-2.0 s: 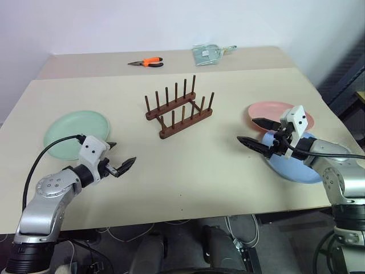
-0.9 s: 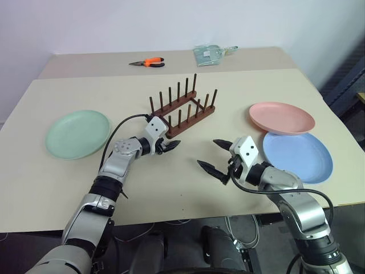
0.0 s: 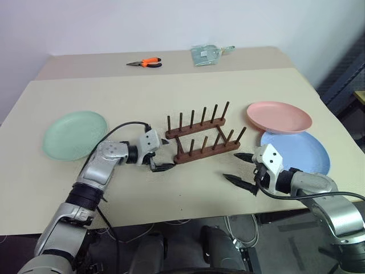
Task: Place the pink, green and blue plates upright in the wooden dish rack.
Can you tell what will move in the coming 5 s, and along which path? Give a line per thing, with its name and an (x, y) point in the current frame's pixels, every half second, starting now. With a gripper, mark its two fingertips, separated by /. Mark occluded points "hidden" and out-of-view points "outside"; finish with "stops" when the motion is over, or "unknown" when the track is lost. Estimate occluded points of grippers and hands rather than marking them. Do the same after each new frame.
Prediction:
wooden dish rack: (204, 135) (209, 135) (204, 126) (201, 121) stops
pink plate: (281, 118) (281, 118) (281, 118) (281, 118) (279, 111) (272, 78) (254, 53) (242, 79) (234, 102) stops
left gripper: (169, 143)/(176, 165) (187, 168)/(190, 175) (181, 152)/(185, 156) (179, 150)/(182, 154) (185, 158)/(188, 163) (185, 158)/(188, 164) (186, 159)/(189, 165) (188, 159)/(192, 165) (182, 148)/(196, 170) (27, 119)/(56, 112) (55, 143)/(63, 151)
right gripper: (222, 174)/(233, 154) (232, 157)/(235, 154) (228, 145)/(231, 142) (240, 141)/(247, 132) (270, 135)/(283, 115) (267, 103)/(276, 92) (252, 73)/(258, 71) (241, 85)/(246, 84) (246, 68)/(268, 62) (198, 116)/(208, 74) (184, 146)/(192, 112)

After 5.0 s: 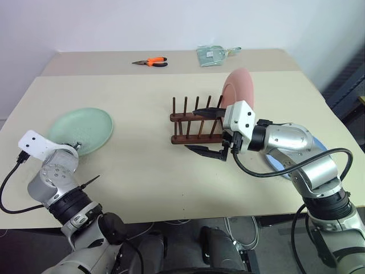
green plate: (80, 132) (148, 92) (182, 69) (204, 41) (203, 71) (207, 92) (207, 99) (207, 103) stops
blue plate: (296, 152) (296, 152) (296, 152) (296, 152) (296, 152) (296, 152) (296, 152) (296, 152) (301, 145) (227, 39) (187, 46)
left gripper: (55, 143)/(63, 151) (118, 93)/(121, 97) (114, 87)/(123, 86) (75, 92)/(96, 85) (145, 137)/(159, 147) (160, 147)/(173, 161) (168, 149)/(180, 164) (180, 149)/(191, 166) (182, 152)/(191, 169) (169, 150)/(180, 166) (156, 147)/(167, 161)
right gripper: (184, 146)/(192, 112) (178, 132)/(183, 100) (183, 110)/(188, 90) (195, 81)/(203, 76) (198, 88)/(205, 84) (197, 88)/(216, 82) (216, 104)/(230, 89) (249, 159)/(265, 139) (275, 156)/(281, 144) (224, 30)/(231, 29) (187, 20)/(197, 20)

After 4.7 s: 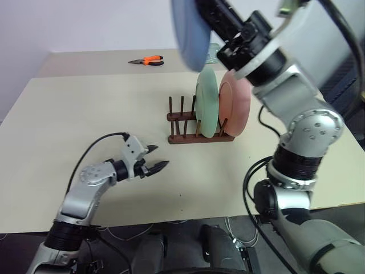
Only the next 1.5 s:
blue plate: (191, 21) (184, 62) (177, 104) (177, 104)
left gripper: (159, 147)/(169, 161) (154, 147)/(166, 161) (150, 147)/(162, 161) (146, 147)/(158, 160)
right gripper: (194, 0)/(201, 0) (182, 34)/(194, 34) (170, 67)/(187, 68) (245, 105)/(261, 96)

